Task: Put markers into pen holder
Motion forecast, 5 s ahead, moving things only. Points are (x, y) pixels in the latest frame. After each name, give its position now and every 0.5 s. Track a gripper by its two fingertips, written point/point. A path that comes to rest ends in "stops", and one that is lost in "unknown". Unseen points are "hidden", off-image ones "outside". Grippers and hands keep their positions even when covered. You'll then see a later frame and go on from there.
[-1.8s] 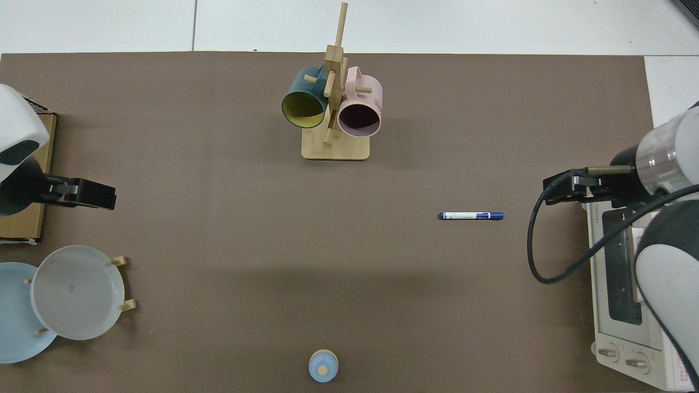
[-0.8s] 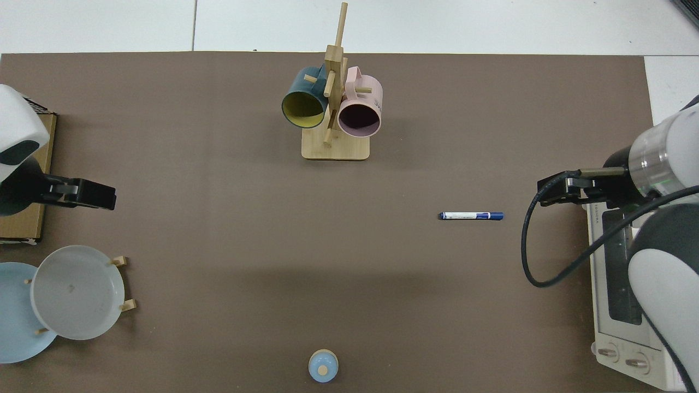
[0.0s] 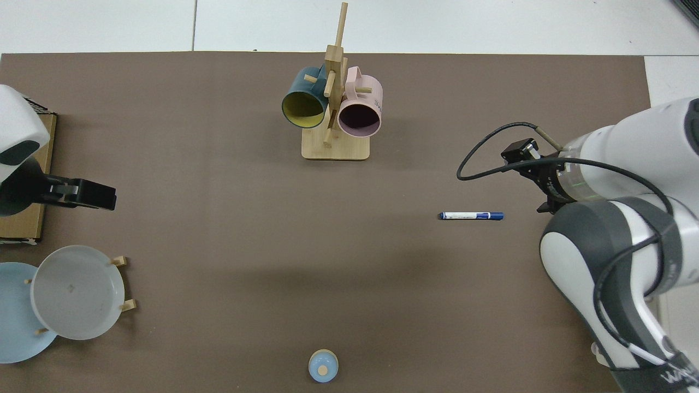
white marker with blue cap: (471, 216) (471, 216) (471, 216) (471, 216) (471, 221) (463, 225) (440, 238) (382, 264) (339, 276) (318, 276) (307, 269)
robot's left gripper: (111, 204)/(49, 199) (111, 204)/(49, 199) (114, 204)/(52, 199) (114, 205)/(52, 199) (115, 205)/(53, 199) (115, 205)/(53, 199) (117, 205)/(55, 199) (115, 212)/(58, 192) (121, 237)/(96, 187) (220, 278)/(206, 222) (281, 289)/(269, 240)
robot's right gripper: (538, 207)/(505, 170) (510, 216)/(496, 176) (505, 227)/(496, 190) (495, 235)/(485, 199) (488, 224)/(484, 212) (487, 221)/(485, 215) (463, 237)/(461, 230) (411, 264)/(410, 255) (360, 278)/(358, 268) (340, 272)/(339, 262) (337, 267)/(335, 258)

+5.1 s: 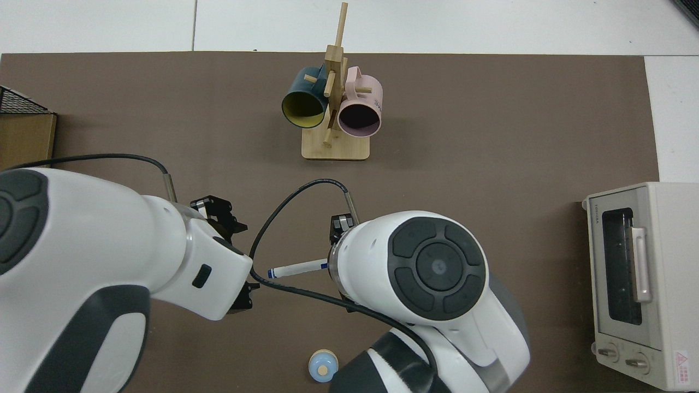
white marker with blue cap: (306, 267) (306, 266) (306, 267) (305, 267) (299, 264) (246, 245) (200, 229) (81, 204) hidden hidden hidden
robot's left gripper: (290, 289)/(278, 241) (307, 283)/(298, 253) (308, 282)/(299, 256) (304, 275)/(300, 264) (297, 275)/(293, 265) (256, 266)/(251, 256) (122, 234)/(116, 224) outside outside outside outside
robot's right gripper: (337, 267)/(335, 258) (337, 266)/(336, 257) (337, 266)/(336, 257) (337, 268)/(336, 258) (357, 260)/(352, 229) (453, 238)/(418, 196) (527, 213)/(472, 207) (552, 203)/(496, 207) (580, 194)/(520, 205) (591, 191)/(531, 199) (599, 198)/(538, 190)

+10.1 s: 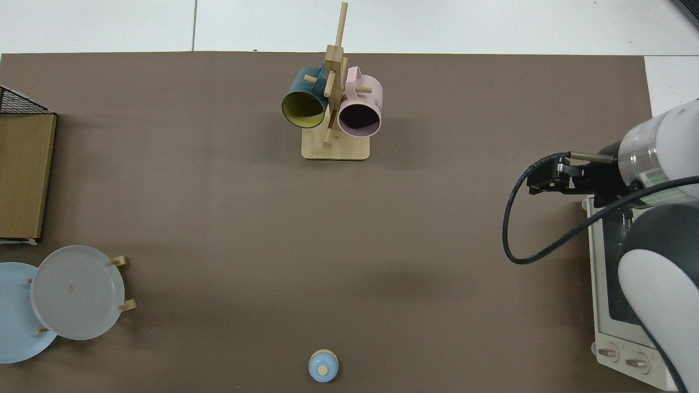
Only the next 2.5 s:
robot's left gripper: outside outside (51, 214)/outside (89, 209)/(28, 196) stops

